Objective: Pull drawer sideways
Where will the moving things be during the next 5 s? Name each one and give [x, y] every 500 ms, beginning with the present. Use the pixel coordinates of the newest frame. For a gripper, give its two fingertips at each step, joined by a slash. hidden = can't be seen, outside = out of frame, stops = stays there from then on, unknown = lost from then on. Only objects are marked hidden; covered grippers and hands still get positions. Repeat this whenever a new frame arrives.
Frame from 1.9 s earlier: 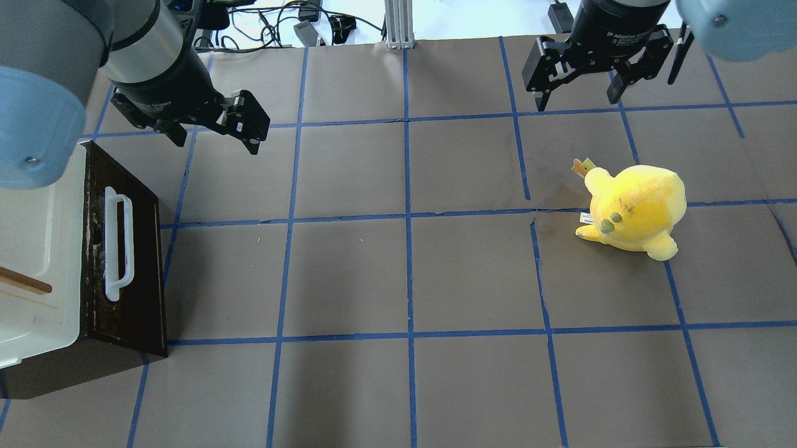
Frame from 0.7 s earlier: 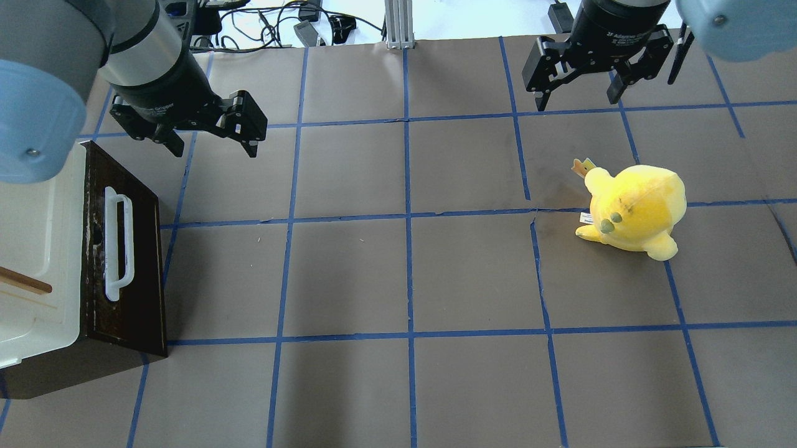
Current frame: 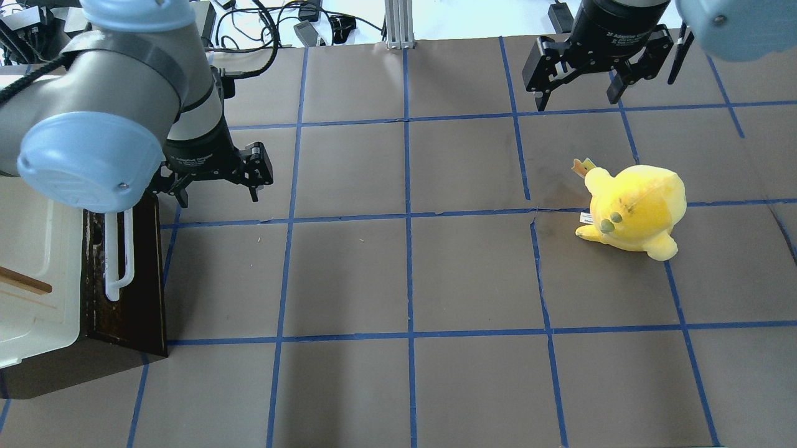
robot's left gripper: [189, 203]/[253, 197] [178, 229]/[239, 228] [150, 247]/[208, 256] [125, 222]/[180, 241] [108, 219]/[161, 239] [114, 211]/[161, 233] [109, 213]/[152, 238] [109, 218]/[149, 242] [108, 221]/[145, 244] [106, 224]/[138, 243] [105, 227]/[131, 243]

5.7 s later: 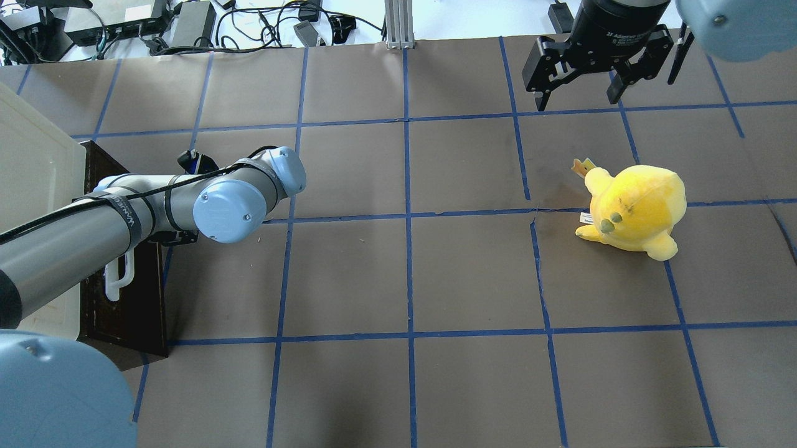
dark wooden drawer with white handle: [75, 249] [75, 249] [75, 249] [75, 249] [75, 249] [77, 249] [81, 248] [92, 246] [101, 245] [108, 244] [117, 243]
robot's left gripper: [106, 226]/[130, 241] [108, 228]/[127, 239] [110, 230]/[125, 239] [111, 231]/[124, 239] [114, 232]/[123, 237] [115, 232]/[125, 237] [122, 229]/[132, 235] [132, 223]/[142, 229] [140, 219]/[150, 225] [147, 219]/[156, 224] [156, 215]/[165, 221]

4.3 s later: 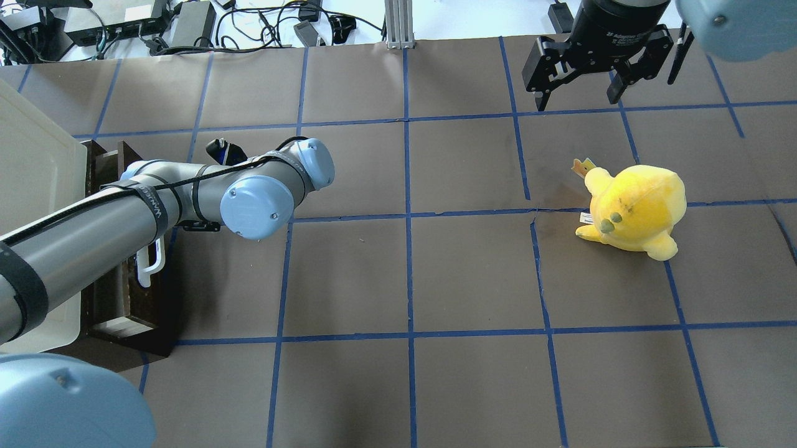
dark wooden drawer with white handle: [105, 244] [113, 244] [123, 241] [132, 240] [135, 239] [139, 239] stops
robot's left gripper: [144, 218]/[153, 224] [152, 217]/[161, 223] [162, 213]/[171, 219] [172, 212]/[182, 217] [177, 210]/[186, 215] [179, 210]/[188, 215] [183, 209]/[192, 215] [179, 213]/[195, 223] [167, 205]/[205, 228] [164, 179]/[207, 204] [184, 142]/[239, 162]

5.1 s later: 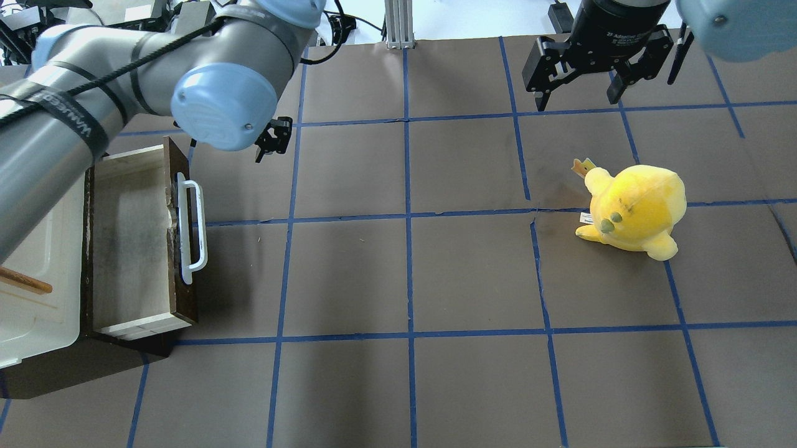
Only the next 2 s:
robot's left gripper: [195, 143]/[253, 158] [220, 139]/[286, 136] [195, 133]/[260, 120] [191, 133]/[256, 127] [186, 128]/[251, 128]

